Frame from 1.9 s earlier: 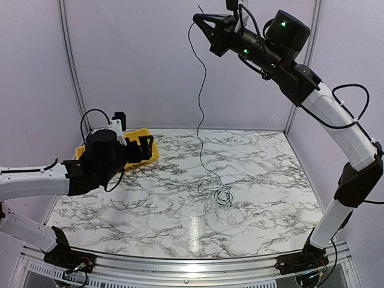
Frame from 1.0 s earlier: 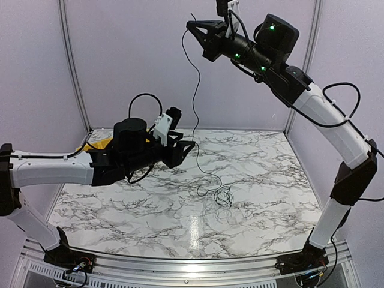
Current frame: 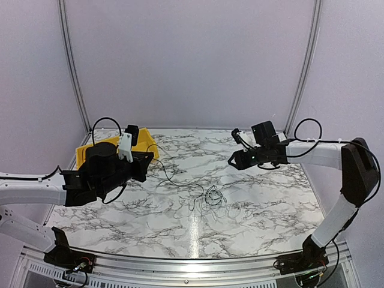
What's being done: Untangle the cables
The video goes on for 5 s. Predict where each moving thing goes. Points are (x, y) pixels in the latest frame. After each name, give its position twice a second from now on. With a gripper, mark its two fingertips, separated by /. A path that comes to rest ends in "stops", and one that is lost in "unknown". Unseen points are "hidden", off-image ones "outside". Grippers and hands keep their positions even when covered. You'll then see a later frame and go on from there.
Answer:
black cable: (172, 178) (170, 175) (162, 141) (143, 121) (137, 124) (128, 132) (116, 140) (111, 143) (111, 144) (116, 150) (116, 155)
robot's left gripper: (152, 155)/(152, 155) (143, 159)/(143, 159) (145, 123)/(145, 123) (120, 77)/(120, 77) (123, 94)/(123, 94) (115, 104)/(115, 104) (103, 112)/(103, 112) (89, 109)/(89, 109) (100, 122)/(100, 122) (108, 133)/(108, 133) (113, 145)/(113, 145)
robot's right gripper: (228, 162)/(235, 160) (204, 185)/(212, 170) (204, 189)/(206, 184) (206, 194)/(210, 187) (207, 153)/(214, 137) (236, 132)/(246, 116) (247, 138)/(257, 124) (250, 142)/(261, 129) (252, 146)/(263, 134) (258, 145)/(269, 136) (258, 146)/(269, 137)

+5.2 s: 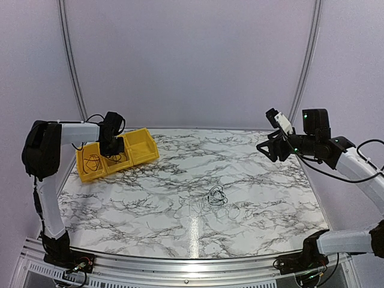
dark green cable: (217, 196) (217, 196) (217, 196) (217, 196) (217, 196) (217, 196) (217, 196) (217, 196) (215, 195) (208, 184) (206, 168)
short white cable: (214, 206) (214, 206) (214, 206) (214, 206) (214, 206) (214, 206) (214, 206) (214, 206) (214, 206) (210, 200) (201, 188)
long white cable: (219, 210) (219, 210) (219, 210) (219, 210) (219, 210) (219, 210) (219, 210) (219, 210) (219, 210) (215, 206) (205, 194)
robot's left gripper: (115, 152)/(115, 152) (111, 152)/(118, 151) (105, 122)/(112, 120) (148, 134)/(152, 134) (163, 156)/(170, 157) (162, 161)/(169, 161) (162, 160)/(169, 161) (164, 160)/(172, 161) (169, 160)/(177, 160) (186, 160)/(193, 160) (204, 169)/(207, 169)
robot's right gripper: (258, 147)/(269, 137) (257, 148)/(268, 139) (252, 154)/(261, 144) (230, 180)/(233, 173) (221, 182)/(224, 176) (221, 186)/(223, 178) (221, 187)/(222, 179) (220, 187)/(220, 182) (217, 185)/(217, 185) (207, 165)/(207, 165) (204, 148)/(204, 148)

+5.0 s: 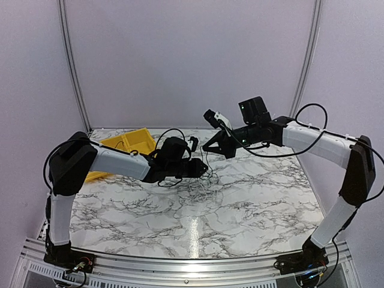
dark green cable: (206, 168) (203, 125) (213, 92) (224, 86) (225, 109) (228, 115) (211, 129) (213, 122) (196, 133) (144, 139) (116, 136)
robot's left gripper: (204, 169)/(207, 169) (209, 174)/(209, 174) (206, 181)/(208, 180) (200, 188)/(204, 188) (195, 153)/(202, 153) (187, 140)/(196, 141) (214, 139)/(221, 142) (224, 142)/(224, 142) (198, 116)/(198, 116) (150, 111)/(150, 111) (124, 111)/(124, 111)
robot's right gripper: (204, 148)/(204, 148) (206, 74)/(206, 74) (224, 24)/(224, 23) outside (237, 46)/(237, 46) (230, 66)/(230, 66) (220, 71)/(220, 71) (218, 71)/(219, 71) (232, 128)/(232, 128) (219, 138)/(224, 133) (221, 141)/(226, 135)

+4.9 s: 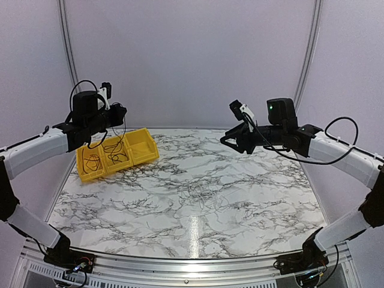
dark green cable: (116, 135) (112, 146) (114, 148) (113, 152) stops
robot's left gripper: (125, 110)/(125, 110) (123, 117)/(123, 117) (124, 124)/(124, 124) (123, 133)/(123, 133) (118, 144)/(118, 144) (119, 149)/(119, 149) (115, 146)/(120, 145) (110, 135)/(118, 133) (127, 141)/(135, 140) (112, 144)/(133, 141) (96, 146)/(118, 141)
robot's right gripper: (221, 140)/(226, 135) (222, 141)/(227, 135) (223, 142)/(228, 136) (225, 144)/(230, 138) (225, 145)/(231, 139) (225, 149)/(231, 142) (227, 149)/(232, 142) (227, 153)/(232, 146) (210, 169)/(211, 163) (192, 175)/(193, 164) (190, 187)/(188, 177)

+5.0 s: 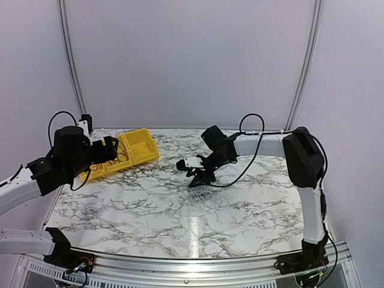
short white cable: (198, 193) (196, 191) (174, 155) (175, 120) (181, 55) (180, 111) (173, 135) (178, 110) (183, 83) (186, 102) (186, 125)
long white cable: (204, 197) (202, 196) (179, 179) (176, 149) (168, 100) (192, 149) (180, 173) (181, 181) (183, 188) (181, 194) (181, 195)
robot's left gripper: (96, 146)/(118, 141) (113, 150)/(129, 147) (142, 146)/(157, 145) (173, 151)/(184, 150) (184, 172)/(189, 172) (149, 165)/(159, 164) (151, 155)/(165, 158) (183, 165)/(185, 165) (186, 178)/(186, 178) (174, 170)/(182, 172) (155, 145)/(168, 149)
robot's right gripper: (190, 187)/(188, 177) (184, 182)/(184, 181) (177, 139)/(177, 139) (173, 118)/(174, 118) (187, 29)/(187, 29) (179, 89)/(179, 89) (176, 119)/(176, 119) (175, 122)/(176, 122) (185, 66)/(185, 66) (187, 83)/(187, 83) (188, 114)/(188, 113)

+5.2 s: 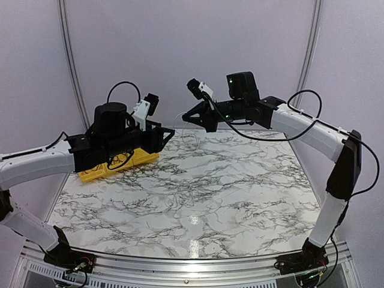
short white cable: (186, 133) (174, 134) (158, 127) (144, 143) (139, 148) (140, 148) hidden hidden hidden (140, 148) (140, 148)
robot's left gripper: (161, 127)/(174, 133) (174, 135)/(174, 135) (152, 125)/(152, 125) (141, 133)/(141, 133) (131, 137)/(139, 136) (131, 129)/(142, 128) (146, 154)/(157, 154) (152, 155)/(163, 155) (163, 166)/(173, 167) (177, 175)/(185, 176) (180, 182)/(186, 183)
robot's right gripper: (183, 119)/(183, 118) (180, 123)/(181, 122) (202, 151)/(205, 138) (205, 156)/(208, 143) (205, 157)/(209, 144) (207, 156)/(212, 148) (193, 184)/(197, 175) (190, 186)/(193, 179) (187, 180)/(187, 180) (187, 178)/(187, 178) (187, 164)/(187, 164)

